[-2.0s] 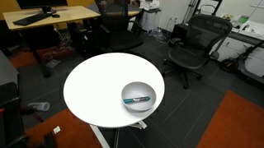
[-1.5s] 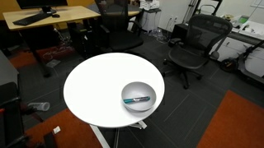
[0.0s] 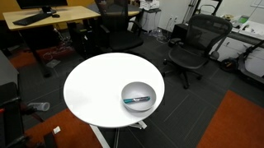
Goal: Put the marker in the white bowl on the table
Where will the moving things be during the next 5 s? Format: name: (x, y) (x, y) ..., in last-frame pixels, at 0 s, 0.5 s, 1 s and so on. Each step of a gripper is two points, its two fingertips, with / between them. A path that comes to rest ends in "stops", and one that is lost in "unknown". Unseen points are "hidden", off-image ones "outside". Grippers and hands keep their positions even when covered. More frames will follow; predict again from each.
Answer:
gripper: outside (88, 2)/outside (111, 32)/(107, 19) (122, 52)/(117, 39) (130, 69)/(125, 55) (134, 83)/(129, 69) (140, 91)/(134, 76) (142, 97)/(136, 83) (142, 102)/(137, 88) (147, 105)/(141, 91) (144, 108)/(139, 95)

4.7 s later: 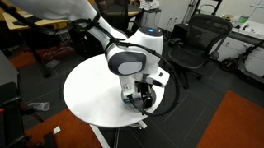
teal marker: (137, 99) (137, 99) (139, 96) (142, 92) (135, 77) (125, 59) (110, 52) (101, 55) (100, 63) (101, 72) (101, 75)
gripper: (145, 107)/(140, 93) (142, 107)/(139, 98) (142, 103)/(141, 100) (146, 97)/(145, 95) (147, 79)/(146, 76) (133, 60)/(132, 58) (116, 53)/(114, 52) (106, 55)/(104, 54) (106, 66)/(104, 64) (106, 70)/(104, 68) (109, 69)/(103, 62)

